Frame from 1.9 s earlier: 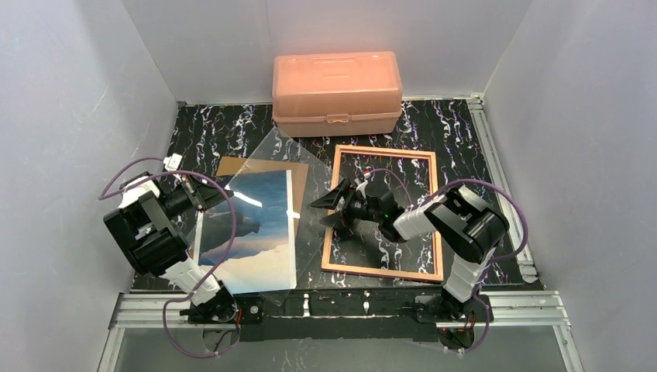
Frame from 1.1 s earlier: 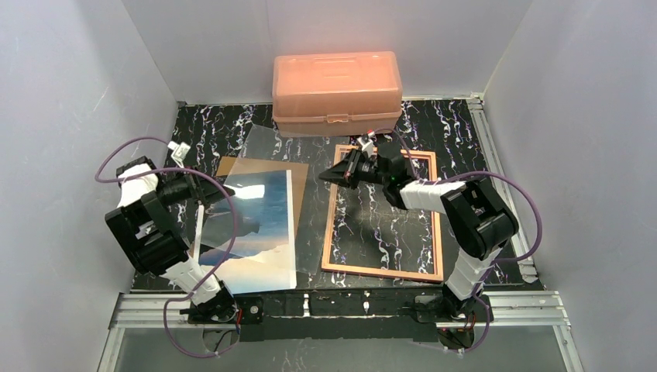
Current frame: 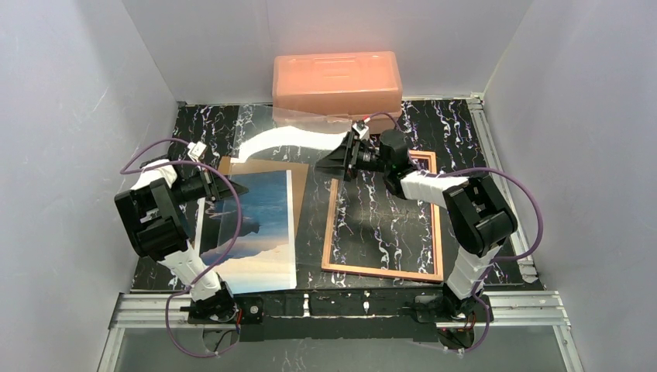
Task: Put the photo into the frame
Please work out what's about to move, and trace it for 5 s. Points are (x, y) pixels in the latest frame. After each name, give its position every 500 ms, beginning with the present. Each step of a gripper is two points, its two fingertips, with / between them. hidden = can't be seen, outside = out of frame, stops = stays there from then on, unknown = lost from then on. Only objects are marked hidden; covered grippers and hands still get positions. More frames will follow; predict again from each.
clear plastic sheet: (284, 180) (278, 187) (271, 195) (269, 190) (268, 183) (266, 185) (269, 184) (304, 179) (364, 200) (381, 201) (390, 200)
robot's left gripper: (248, 189)/(248, 189) (244, 190)/(244, 190) (242, 191)/(242, 191) (236, 178)/(236, 178) (236, 179)/(236, 179) (236, 179)/(236, 179) (233, 179)/(233, 179) (234, 183)/(234, 179) (266, 205)/(278, 207) (297, 198)/(315, 204) (319, 204)/(336, 210)
robot's right gripper: (317, 162)/(321, 172) (318, 179)/(323, 192) (314, 198)/(320, 212) (310, 201)/(319, 212) (304, 202)/(312, 211) (302, 200)/(305, 208) (310, 200)/(310, 202) (333, 180)/(333, 180) (389, 196)/(389, 196) (411, 205)/(411, 205) (422, 201)/(422, 201)

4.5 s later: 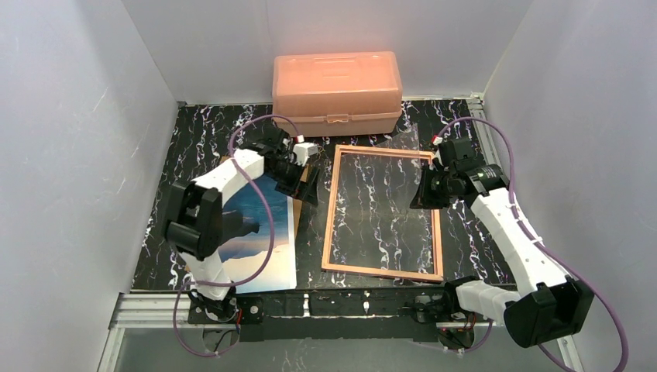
clear plastic sheet: (382, 201) (390, 199) (389, 193) (388, 190) (387, 189) (387, 189) (385, 183) (374, 177) (354, 173) (336, 181) (334, 199)
wooden picture frame: (383, 213) (383, 213) (383, 213) (383, 213) (383, 213) (374, 216) (357, 214) (349, 212) stops
blue sky photo: (247, 231) (247, 231) (247, 231) (247, 231) (247, 231) (247, 231) (240, 231) (230, 232) stops
brown backing board: (250, 217) (250, 217) (250, 217) (250, 217) (250, 217) (250, 217) (247, 217) (238, 217) (230, 218) stops
robot's left gripper: (300, 199)/(318, 204) (320, 204)/(337, 210) (327, 205)/(330, 206) (316, 209)/(321, 210) (325, 197)/(337, 199) (325, 197)/(328, 197) (302, 198)/(305, 198) (297, 200)/(304, 198) (277, 182)/(297, 176) (221, 156)/(241, 144) (216, 171)/(238, 164)
robot's right gripper: (413, 205)/(413, 205) (422, 201)/(422, 201) (417, 194)/(417, 194) (414, 192)/(414, 192) (414, 190)/(414, 190) (414, 189)/(414, 189) (409, 183)/(409, 183) (398, 177)/(398, 177) (386, 163)/(386, 163) (353, 171)/(353, 171) (359, 200)/(359, 200)

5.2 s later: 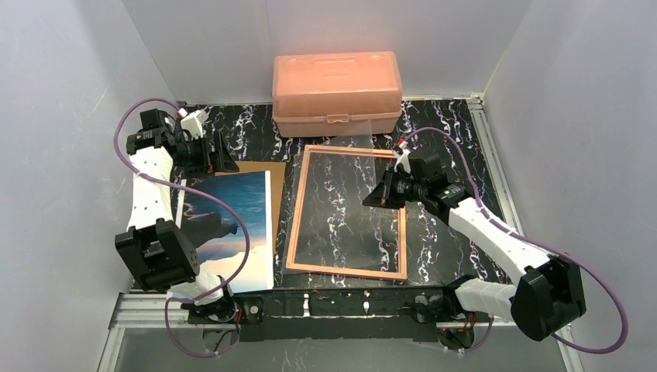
clear plastic sheet: (336, 202) (341, 207) (344, 209) (345, 210) (345, 210) (346, 211) (346, 211) (347, 212) (345, 209) (343, 206) (342, 204)
robot's left gripper: (217, 175)/(238, 168) (218, 179)/(239, 173) (219, 179)/(240, 173) (220, 182)/(241, 175) (221, 184)/(242, 177) (221, 185)/(242, 178) (221, 185)/(242, 178) (221, 185)/(242, 178) (225, 188)/(245, 181) (262, 199)/(278, 197) (284, 204)/(290, 203)
robot's right gripper: (365, 201)/(365, 201) (374, 203)/(374, 203) (378, 208)/(378, 208) (381, 210)/(381, 210) (383, 212)/(383, 212) (384, 212)/(384, 212) (385, 212)/(385, 212) (387, 216)/(387, 216) (382, 207)/(382, 207) (380, 205)/(380, 205) (377, 201)/(377, 201)

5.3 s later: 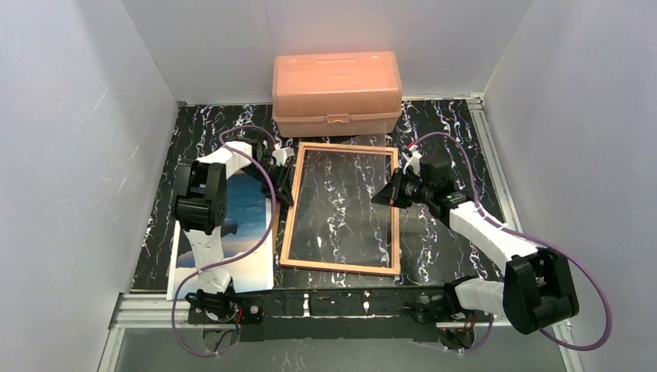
robot's right gripper: (373, 198)/(373, 198) (367, 190)/(367, 190) (367, 186)/(367, 186) (369, 186)/(369, 186) (371, 193)/(371, 193) (372, 197)/(372, 197) (374, 205)/(374, 205) (377, 210)/(377, 210) (377, 215)/(377, 215) (380, 217)/(380, 217) (374, 207)/(374, 207)

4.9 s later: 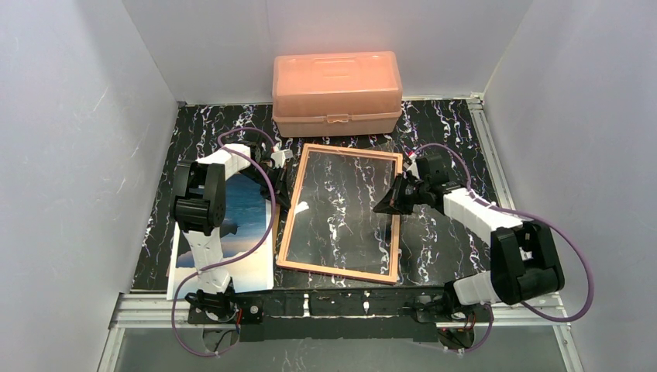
clear plastic sheet: (342, 209) (340, 204) (339, 203) (338, 200) (338, 198) (338, 198) (337, 197) (337, 196) (339, 201) (341, 207) (342, 211)
robot's right gripper: (375, 209)/(375, 209) (369, 200)/(369, 200) (369, 201)/(369, 201) (368, 198)/(368, 198) (365, 191)/(365, 191) (366, 193)/(366, 193) (364, 192)/(364, 192) (366, 195)/(366, 195) (371, 201)/(371, 201) (374, 208)/(374, 208) (369, 211)/(387, 218)

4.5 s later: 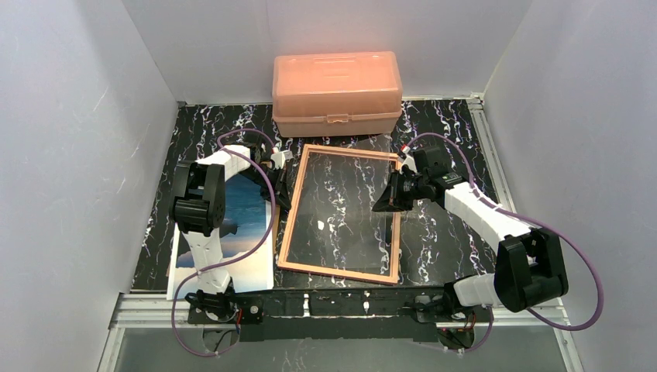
robot's left gripper: (292, 208)/(292, 208) (293, 208)/(293, 208) (293, 208)/(293, 208) (293, 208)/(293, 208) (293, 208)/(293, 208) (292, 208)/(292, 208) (287, 212)/(287, 212) (286, 224)/(286, 224) (290, 227)/(290, 227) (278, 205)/(280, 205) (174, 197)/(198, 194)
robot's right gripper: (373, 208)/(374, 208) (369, 211)/(388, 218) (371, 215)/(392, 221) (373, 218)/(394, 223) (376, 217)/(397, 221) (378, 218)/(390, 220) (381, 209)/(406, 212) (379, 205)/(402, 211) (381, 200)/(402, 208) (380, 179)/(404, 185) (265, 212)/(289, 205)

